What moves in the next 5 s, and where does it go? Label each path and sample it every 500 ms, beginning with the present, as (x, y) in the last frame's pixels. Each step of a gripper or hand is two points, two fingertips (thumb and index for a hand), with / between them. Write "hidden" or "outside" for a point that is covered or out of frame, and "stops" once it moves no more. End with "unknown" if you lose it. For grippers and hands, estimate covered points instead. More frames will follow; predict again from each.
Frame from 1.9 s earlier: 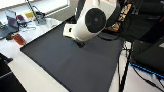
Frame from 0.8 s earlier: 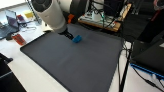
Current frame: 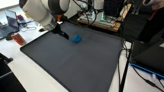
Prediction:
human hand: (148, 1)/(143, 4) (142, 1)/(138, 2) outside outside outside outside outside outside outside outside outside
gripper: (61, 35)/(68, 39) (61, 36)/(66, 39) (63, 35)/(68, 37) (65, 36)/(69, 36) (66, 36)/(70, 35) (67, 35)/(71, 33) (69, 35)/(72, 32) (69, 34)/(72, 31) (69, 33)/(72, 30) (71, 31)/(74, 29) (73, 28)/(76, 27)

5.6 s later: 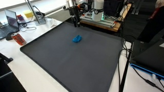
gripper: (76, 27)/(79, 27) (77, 26)/(80, 27) (76, 23)/(80, 26) (75, 22)/(82, 25) (75, 25)/(85, 27) (74, 31)/(84, 32) (73, 36)/(82, 35) (73, 39)/(82, 38) (72, 41)/(80, 39) (73, 42)/(79, 40) (75, 41)/(77, 41)

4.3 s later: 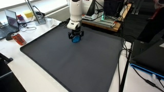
crumpled blue cloth: (76, 39) (76, 39) (76, 38) (74, 33) (73, 25) (70, 13) hidden hidden hidden (66, 36) (67, 32)
gripper: (73, 41)/(80, 40) (74, 42)/(77, 41) (74, 39)/(75, 39) (73, 33)/(74, 33) (70, 25)/(71, 25) (67, 11)/(68, 11) outside outside outside outside outside

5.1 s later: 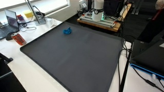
human hand: outside outside outside outside outside outside outside outside (155, 1)/(151, 3) (156, 3)/(152, 6) (156, 5)/(151, 9)
gripper: outside outside outside/(62, 1) (54, 2)/(59, 11) (53, 14)/(57, 22) (55, 16)/(60, 24) (54, 17)/(62, 23) (56, 20)/(64, 25) (59, 24)/(67, 28) (62, 28)/(71, 30) (65, 30)/(73, 33)

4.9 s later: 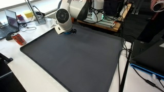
gripper: (65, 30)/(73, 33) (66, 32)/(74, 34) (65, 32)/(73, 34) (63, 32)/(71, 33) (63, 29)/(70, 31) (63, 28)/(71, 29) (62, 27)/(70, 27) (62, 25)/(70, 26) (64, 23)/(71, 23) (67, 22)/(72, 22) (66, 21)/(69, 21)

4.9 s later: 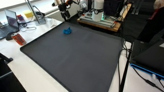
gripper: (66, 21)/(70, 21) (66, 20)/(68, 21) (66, 20)/(67, 21) (68, 20)/(66, 21) (68, 21)/(65, 22) (67, 23)/(63, 25) (67, 25)/(62, 27) (66, 26)/(61, 29) (67, 25)/(61, 28) (67, 24)/(62, 27) (67, 24)/(61, 26)

